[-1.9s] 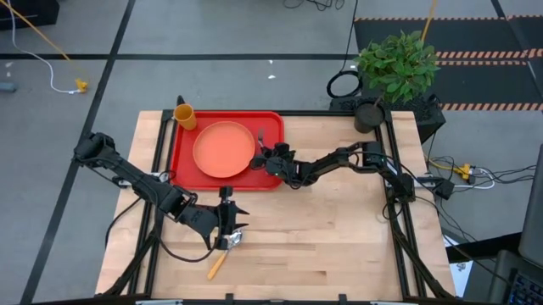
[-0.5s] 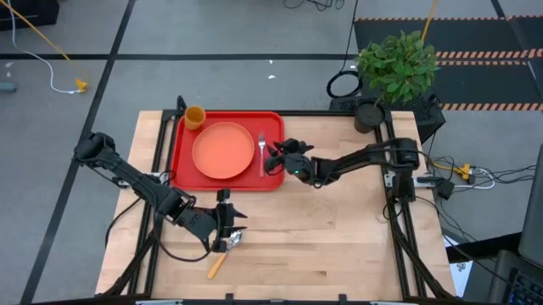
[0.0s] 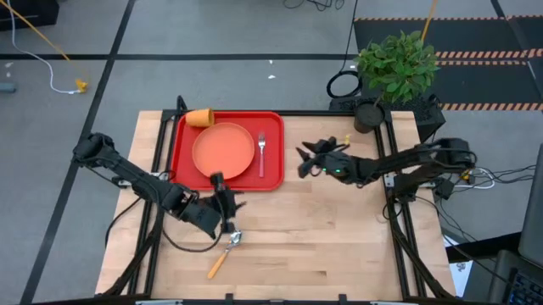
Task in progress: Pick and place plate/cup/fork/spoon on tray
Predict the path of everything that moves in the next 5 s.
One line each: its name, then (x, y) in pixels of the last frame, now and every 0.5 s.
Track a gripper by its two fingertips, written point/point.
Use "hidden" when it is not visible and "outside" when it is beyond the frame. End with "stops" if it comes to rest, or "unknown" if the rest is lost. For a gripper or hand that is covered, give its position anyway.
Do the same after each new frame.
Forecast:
robot's left gripper: (245, 192)/(247, 201) (221, 122)/(228, 127) (217, 115)/(224, 117) (206, 108)/(212, 111) (202, 109)/(208, 112) (202, 113)/(206, 116) (204, 112)/(204, 112) (186, 107)/(187, 107) (186, 106)/(186, 106) (189, 102)/(189, 103) (190, 106)/(190, 106)
robot's right gripper: (296, 147)/(302, 143) (311, 158)/(315, 154) (310, 151)/(314, 147) (310, 150)/(314, 146) (309, 151)/(313, 147) (309, 152)/(313, 147) (309, 152)/(313, 147) (308, 154)/(312, 149) (311, 160)/(314, 155) stops

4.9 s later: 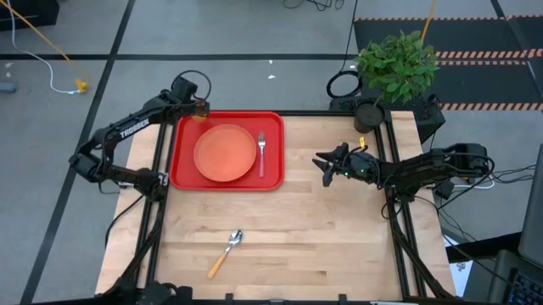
orange cup: (200, 110) (199, 112) (199, 114) (198, 115) (198, 116) (199, 116) (206, 116) (218, 117) (227, 118) hidden hidden
robot's left gripper: (190, 106)/(190, 106) (189, 108)/(190, 108) (189, 109)/(190, 109) (188, 111)/(190, 111) (187, 108)/(189, 108) (186, 102)/(188, 102) (197, 110)/(199, 110) (199, 104)/(201, 104) (226, 104)/(228, 105) (238, 108)/(247, 112) (235, 110)/(243, 114)

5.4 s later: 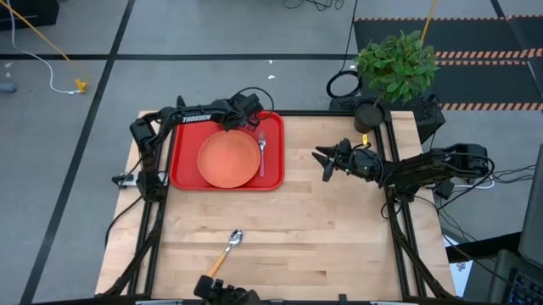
robot's left gripper: (233, 113)/(239, 116) (228, 112)/(234, 115) (229, 114)/(230, 114) (222, 111)/(222, 111) (204, 115)/(204, 115) (192, 116)/(192, 116) (204, 113)/(208, 114) (202, 114)/(211, 117) (195, 111)/(202, 114) (198, 116)/(205, 119) (194, 107)/(201, 109)

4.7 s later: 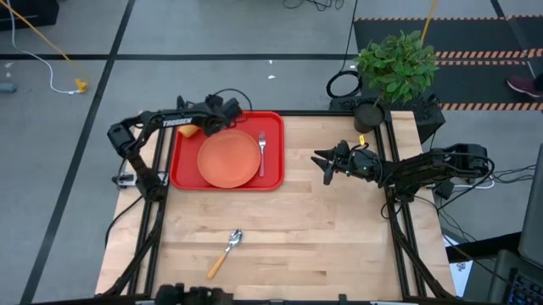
orange cup: (192, 125) (190, 125) (188, 126) (187, 128) (186, 130) (186, 130) (186, 135) (186, 146) (186, 150) (184, 151) (183, 160)
robot's left gripper: (200, 109)/(207, 112) (192, 107)/(199, 109) (192, 115)/(199, 118) (197, 121)/(204, 124) (179, 108)/(187, 112) (182, 109)/(190, 111) (188, 121)/(195, 123) (192, 138)/(199, 142) (188, 128)/(195, 131) (181, 133)/(188, 133) (186, 142)/(196, 142)
robot's right gripper: (311, 157)/(313, 152) (310, 156)/(313, 152) (310, 156)/(313, 152) (310, 157)/(313, 152) (310, 157)/(313, 152) (311, 154)/(314, 149) (311, 154)/(314, 149) (311, 154)/(314, 149) (311, 154)/(314, 149) (310, 157)/(313, 152) (309, 169)/(310, 163)

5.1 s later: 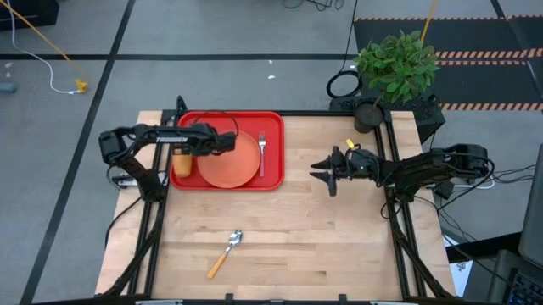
orange cup: (182, 163) (187, 168) (187, 168) (187, 168) (187, 168) (188, 171) (184, 153) hidden (193, 115) stops
robot's left gripper: (188, 146)/(198, 146) (202, 144)/(210, 145) (186, 141)/(195, 148) (178, 141)/(190, 149) (179, 157)/(188, 164) (188, 163)/(192, 167) (194, 153)/(194, 153) (209, 108)/(210, 109) (201, 111)/(201, 112) (198, 113)/(200, 113) (194, 111)/(197, 113)

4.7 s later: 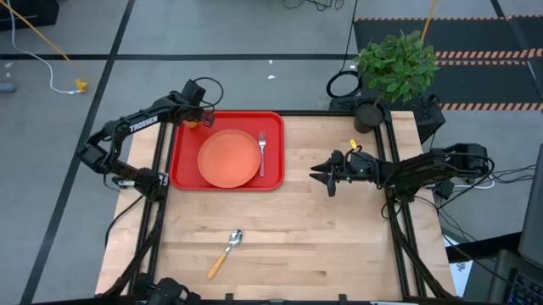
salmon round plate: (229, 158) (229, 158) (229, 158) (229, 158) (227, 157) (224, 155) (221, 153) stops
robot's left gripper: (196, 112)/(198, 113) (193, 111)/(198, 113) (194, 107)/(199, 110) (227, 144)/(230, 150) (255, 181)/(255, 188) (257, 178)/(258, 182) (251, 173)/(252, 174) (257, 167)/(257, 168) (245, 170)/(245, 171) (236, 186)/(236, 188) (238, 191)/(238, 192)
robot's right gripper: (309, 174)/(310, 169) (308, 176)/(309, 170) (308, 175)/(309, 170) (289, 170)/(290, 165) (281, 160)/(282, 158) (298, 145)/(299, 143) (300, 145)/(301, 143) (302, 147)/(302, 145) (281, 153)/(282, 152) (266, 155)/(266, 154) (262, 157)/(262, 157)

